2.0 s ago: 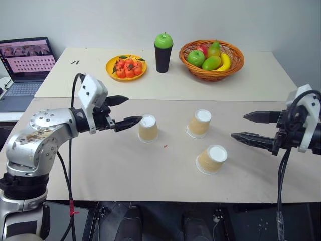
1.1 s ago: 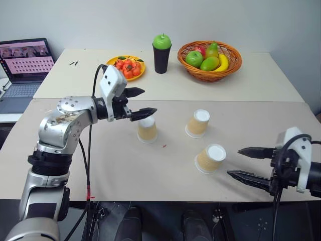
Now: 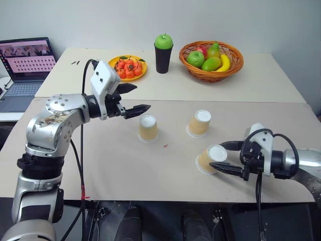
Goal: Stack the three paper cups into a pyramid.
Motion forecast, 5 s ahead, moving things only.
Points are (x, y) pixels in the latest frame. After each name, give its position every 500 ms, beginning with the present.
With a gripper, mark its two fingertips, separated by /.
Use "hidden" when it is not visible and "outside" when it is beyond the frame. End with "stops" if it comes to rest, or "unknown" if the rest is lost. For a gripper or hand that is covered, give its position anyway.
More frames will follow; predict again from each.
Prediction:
tan paper cup: (211, 160) (209, 153) (178, 147) (166, 148) (165, 147) stops
tan paper cup: (198, 124) (198, 124) (198, 124) (198, 124) (198, 124) hidden (193, 123) (193, 123) (185, 121) stops
left gripper: (137, 87)/(151, 106) (137, 86)/(151, 105) (136, 88)/(151, 107) (127, 90)/(143, 109) (124, 90)/(141, 108) (125, 92)/(141, 110) (125, 96)/(140, 114) (124, 101)/(138, 121) (126, 109)/(138, 130) (125, 110)/(137, 131) (124, 112)/(137, 132)
right gripper: (218, 145)/(209, 164) (217, 143)/(208, 156) (186, 134)/(178, 151) (170, 135)/(164, 152) (170, 134)/(165, 154) (185, 123)/(179, 141) (220, 109)/(209, 124) (215, 107)/(204, 122) (199, 108)/(190, 123) (190, 107)/(182, 123) (187, 105)/(180, 120)

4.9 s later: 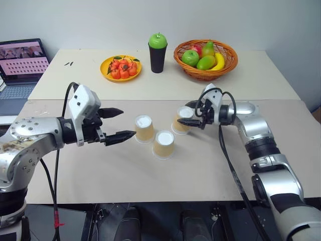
tan paper cup: (182, 120) (195, 120) (196, 137) (188, 145) stops
left gripper: (124, 112)/(136, 132) (124, 111)/(137, 132) (129, 108)/(141, 129) (132, 107)/(143, 128) (132, 106)/(143, 127) (131, 107)/(143, 128) (122, 119)/(135, 137) (121, 126)/(135, 140) (131, 122)/(145, 136) (139, 115)/(154, 129) (145, 112)/(157, 123)
right gripper: (185, 105)/(177, 120) (197, 105)/(190, 119) (197, 121)/(193, 137) (188, 129)/(184, 145) (186, 130)/(182, 148) (200, 120)/(198, 141) (216, 111)/(212, 132) (220, 108)/(216, 130) (219, 112)/(215, 135) (223, 113)/(218, 136) (226, 112)/(220, 135)

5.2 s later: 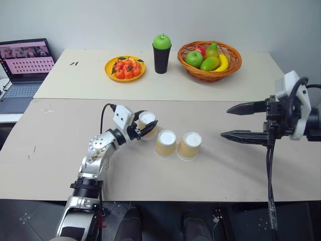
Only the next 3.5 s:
tan paper cup: (147, 126) (170, 86) (181, 109) (187, 123) (185, 126) (186, 130) (185, 130) (183, 131)
left gripper: (146, 111)/(158, 120) (170, 65)/(183, 80) (185, 89)/(195, 107) (192, 103)/(201, 122) (192, 107)/(199, 126) (192, 106)/(200, 129) (158, 85)/(170, 105) (121, 67)/(137, 84)
right gripper: (226, 111)/(220, 134) (226, 114)/(219, 136) (225, 116)/(217, 138) (226, 115)/(218, 137) (227, 114)/(218, 135) (227, 111)/(217, 133) (236, 112)/(226, 134) (244, 113)/(234, 135)

